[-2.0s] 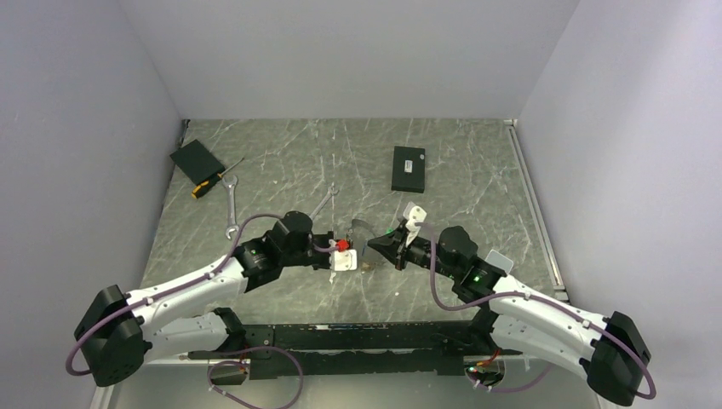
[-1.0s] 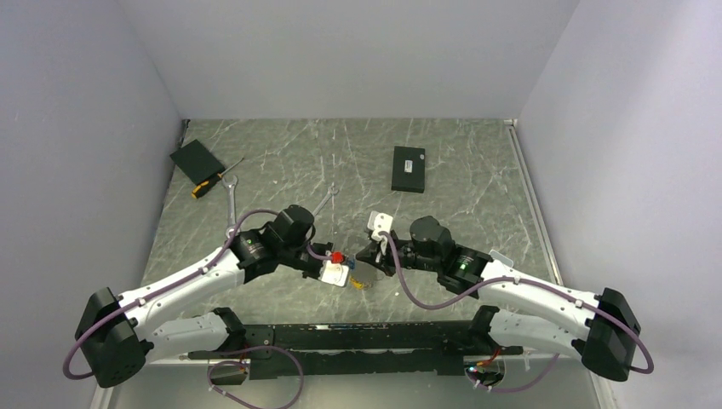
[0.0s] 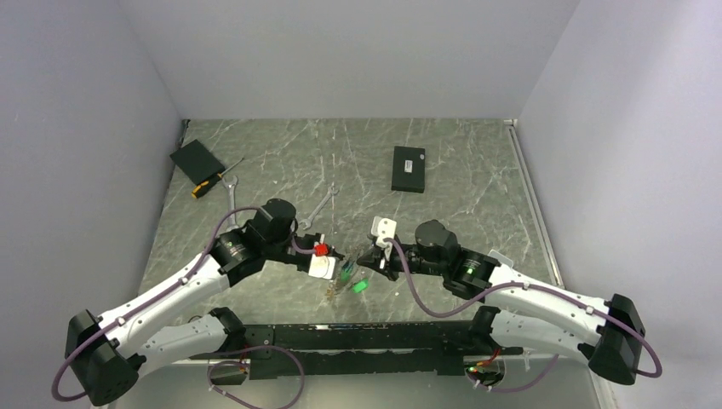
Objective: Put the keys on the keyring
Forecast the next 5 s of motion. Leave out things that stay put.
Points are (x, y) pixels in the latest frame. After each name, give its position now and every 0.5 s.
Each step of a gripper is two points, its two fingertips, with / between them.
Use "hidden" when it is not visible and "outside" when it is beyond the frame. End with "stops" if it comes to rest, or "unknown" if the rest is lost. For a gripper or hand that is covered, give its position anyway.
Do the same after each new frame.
large metal keyring: (345, 272) (349, 272) (350, 271) (348, 272) (346, 274) (346, 274) (348, 274) (358, 273) (364, 276) (365, 283) (361, 284)
green-tagged key: (359, 286) (347, 296) (354, 297) (354, 297) (353, 297) (352, 298) (351, 299) (352, 300) (352, 304) (351, 309) (359, 316)
yellow-tagged key: (332, 293) (334, 300) (348, 307) (345, 305) (336, 301) (332, 300) (332, 300) (334, 301) (334, 301) (331, 303) (358, 310)
blue-tagged key: (346, 271) (353, 261) hidden hidden (357, 268) (357, 268) (357, 270) (369, 252) (375, 243) (370, 247) (362, 258)
robot's right gripper: (357, 261)/(357, 261) (359, 257)/(359, 257) (359, 260)/(359, 260) (357, 265)/(357, 264) (362, 259)/(362, 258) (358, 264)/(358, 264) (358, 264)/(358, 264) (373, 239)/(373, 239) (383, 232)/(383, 232) (373, 243)/(374, 243) (366, 263)/(366, 263)

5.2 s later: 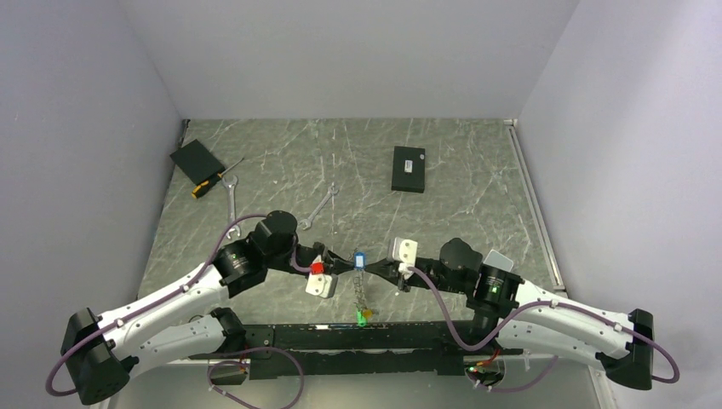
large metal keyring: (360, 285) (361, 279) (363, 273) (356, 280) (343, 296) (335, 302) stops
green-tagged key: (361, 317) (360, 314) (351, 307) (339, 308) (346, 320) (334, 323) (328, 324) stops
yellow-tagged key: (367, 312) (355, 308) (344, 304) hidden hidden hidden (363, 307) stops
blue-tagged key: (360, 261) (369, 254) (378, 246) (389, 237) (401, 229) stops
robot's left gripper: (355, 267)/(355, 267) (358, 269)/(358, 269) (366, 263)/(366, 263) (393, 269)/(393, 269) (366, 261)/(366, 261) (373, 265)/(358, 292) (363, 232)/(363, 263) (364, 264)/(367, 277) (369, 274)/(371, 280) (365, 281)/(368, 290) (362, 275)/(365, 286)
robot's right gripper: (365, 267)/(365, 267) (375, 247)/(375, 247) (382, 241)/(382, 241) (402, 233)/(402, 233) (405, 223)/(405, 223) (408, 226)/(408, 226) stops

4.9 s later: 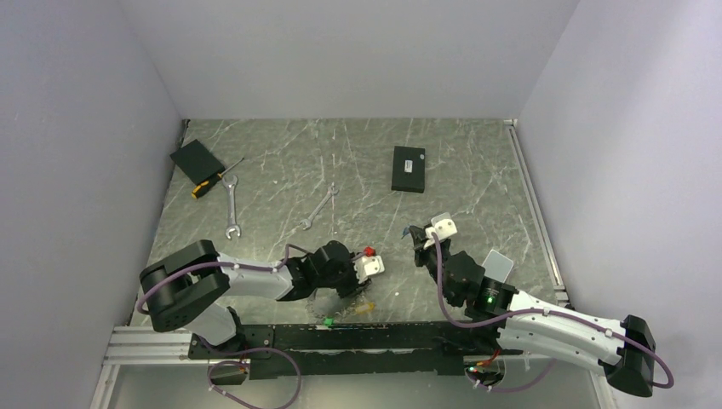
large metal keyring: (334, 299) (333, 298) (334, 298) (335, 297) (336, 296) (336, 295) (336, 295) (336, 295) (337, 294) (346, 281) (356, 268)
green-tagged key: (328, 322) (328, 321) (328, 320) (327, 319) (327, 319) (327, 319) (327, 319) (328, 319) (328, 318) (329, 316) (336, 308)
blue-tagged key: (405, 232) (405, 232) (405, 232) (405, 232) (405, 232) (405, 232) (405, 232) (405, 232) (403, 232) (390, 239) (375, 252)
robot's left gripper: (364, 276)/(366, 286) (359, 273)/(362, 282) (361, 275)/(363, 281) (364, 271)/(366, 278) (363, 270)/(365, 274) (367, 265)/(368, 269) (364, 269)/(364, 271) (367, 272)/(367, 272) (370, 267)/(370, 267) (363, 260)/(363, 260) (356, 253)/(356, 253)
robot's right gripper: (411, 226)/(412, 226) (412, 225)/(412, 225) (412, 225)/(412, 225) (412, 226)/(412, 225) (411, 226)/(411, 226) (411, 226)/(411, 226) (410, 227)/(411, 227) (411, 227)/(411, 227) (410, 227)/(410, 227) (397, 233)/(397, 233) (375, 245)/(375, 245)

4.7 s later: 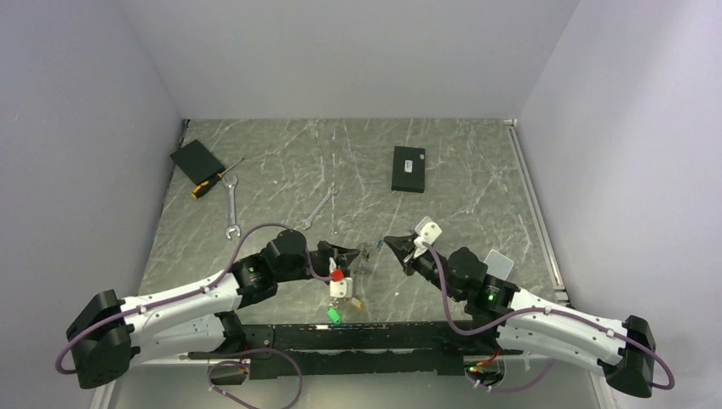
green-tagged key: (334, 314) (337, 305) (337, 302) (335, 302) (333, 303) stops
yellow-tagged key: (358, 303) (348, 298) (344, 296) (342, 297) (338, 299) (336, 298) (340, 299) (340, 297) (338, 294) (338, 294) (348, 300)
blue-tagged key: (380, 244) (372, 257) (367, 263) (364, 267) (365, 268) (367, 270) (370, 270) stops
robot's left gripper: (359, 253)/(359, 253) (356, 252)/(356, 252) (355, 253)/(355, 253) (357, 256)/(357, 256) (357, 256)/(357, 256) (364, 259)/(364, 259) (365, 261)/(365, 261) (368, 261)/(368, 261) stops
robot's right gripper: (385, 237)/(385, 237) (370, 250)/(370, 250) (367, 259)/(367, 259) (367, 259)/(367, 259) (366, 260)/(366, 260) (370, 262)/(370, 261) (376, 260)/(376, 260) (379, 269)/(379, 268) (383, 265)/(383, 265) (382, 267)/(382, 267) (378, 270)/(378, 270)

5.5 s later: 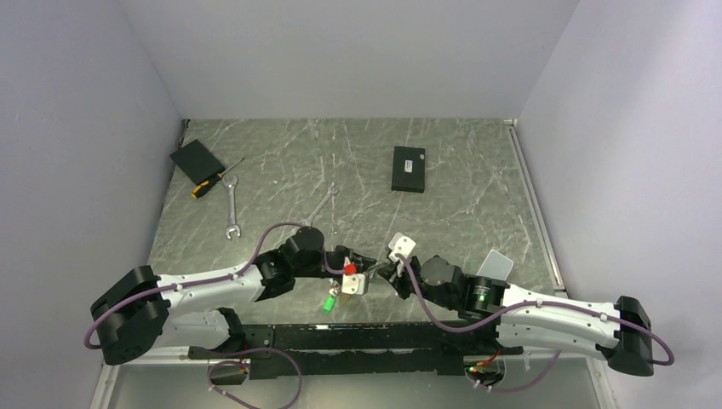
large metal keyring: (358, 278) (338, 299) (320, 304) (320, 305) (320, 305) (320, 304) (320, 304) (322, 303) (323, 302) (332, 293) (342, 282)
green-tagged key: (329, 302) (322, 317) (302, 319) (298, 320) (298, 320) (298, 320) (298, 320) (299, 321) hidden hidden (317, 318)
yellow-tagged key: (344, 297) (346, 313) (336, 317) stops
blue-tagged key: (375, 271) (382, 260) stops
robot's left gripper: (375, 263)/(375, 263) (367, 270)/(367, 270) (354, 279)/(354, 279) (353, 281)/(353, 285) (356, 276)/(356, 280) (358, 278)/(359, 283) (355, 277)/(356, 282) (352, 273)/(354, 279) (353, 274)/(354, 278) (353, 275)/(353, 275) (353, 266)/(353, 266)
robot's right gripper: (379, 270)/(379, 270) (385, 265)/(385, 265) (390, 258)/(390, 258) stops

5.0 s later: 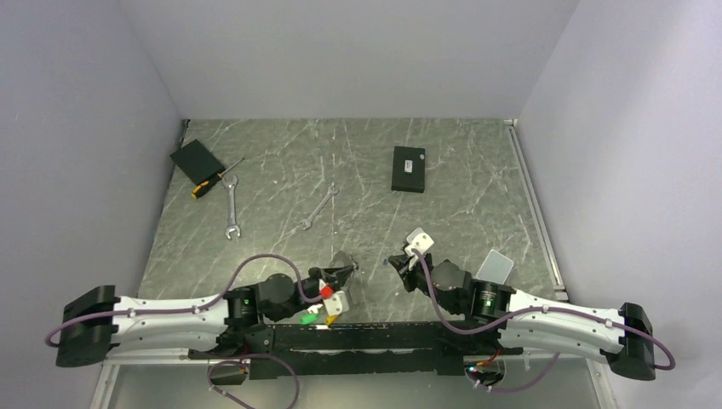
large metal keyring: (341, 282) (350, 276) (336, 263) stops
green-tagged key: (309, 319) (371, 307) (368, 294) stops
yellow-tagged key: (332, 319) (374, 291) (365, 244) stops
robot's left gripper: (354, 267)/(354, 267) (342, 265)/(344, 270) (318, 242)/(339, 275) (314, 234)/(342, 256) (325, 237)/(336, 242) (333, 239)/(345, 244) (339, 240)/(346, 244) (318, 237)/(331, 240) (322, 243)/(330, 244) (326, 240)/(332, 241) (325, 238)/(330, 239)

